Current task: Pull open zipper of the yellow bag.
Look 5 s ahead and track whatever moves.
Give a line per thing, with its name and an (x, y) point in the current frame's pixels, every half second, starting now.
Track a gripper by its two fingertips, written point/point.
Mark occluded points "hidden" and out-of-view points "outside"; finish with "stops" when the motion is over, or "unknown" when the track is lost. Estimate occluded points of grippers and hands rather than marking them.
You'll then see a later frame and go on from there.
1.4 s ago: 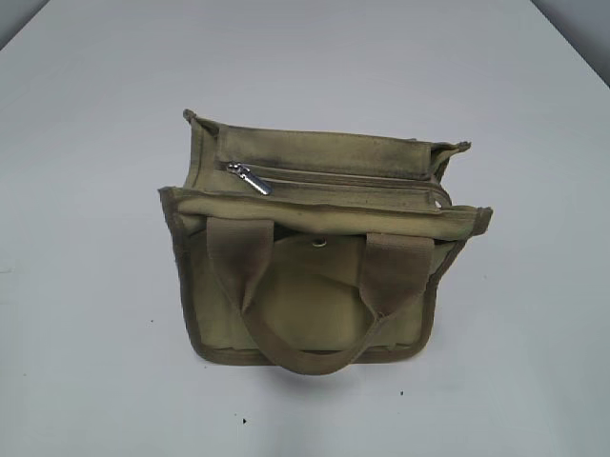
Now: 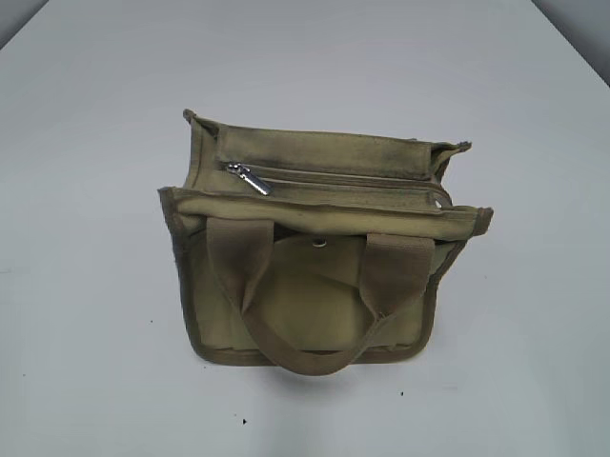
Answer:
robot's left gripper: outside outside (16, 144)/(38, 118) (133, 136)/(153, 109) (211, 145)/(235, 124) (236, 135)/(255, 118) (251, 127)/(252, 126) (252, 126)/(253, 125) (253, 122)/(254, 121) (254, 124)/(255, 123) (260, 124)/(261, 123)
robot's right gripper: outside outside (584, 174)/outside (371, 190)/(411, 146) (316, 167)/(355, 123) (311, 161)/(350, 116) (272, 177)/(298, 134) (263, 176)/(284, 143) (249, 179)/(263, 152) (270, 183)/(270, 183) (372, 194)/(372, 194)

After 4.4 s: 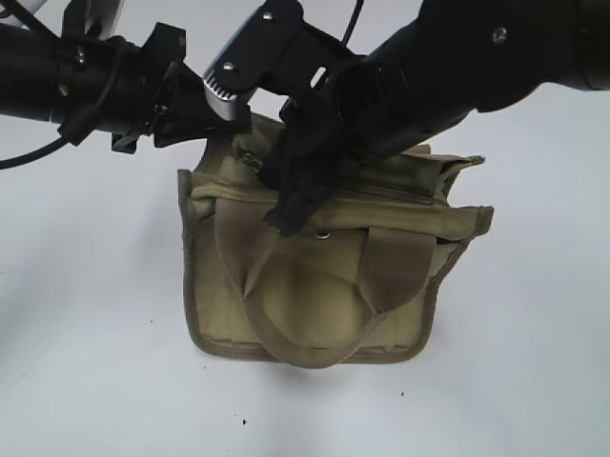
robot's left gripper: (254, 124)/(255, 122) (258, 125)/(259, 124) (261, 124)/(261, 123) (259, 127)/(266, 119) (130, 79)/(161, 63) outside outside stops
robot's right gripper: (267, 183)/(270, 177) (323, 190)/(323, 190) (504, 234)/(504, 234) (510, 251)/(529, 239) (579, 259)/outside outside outside stops

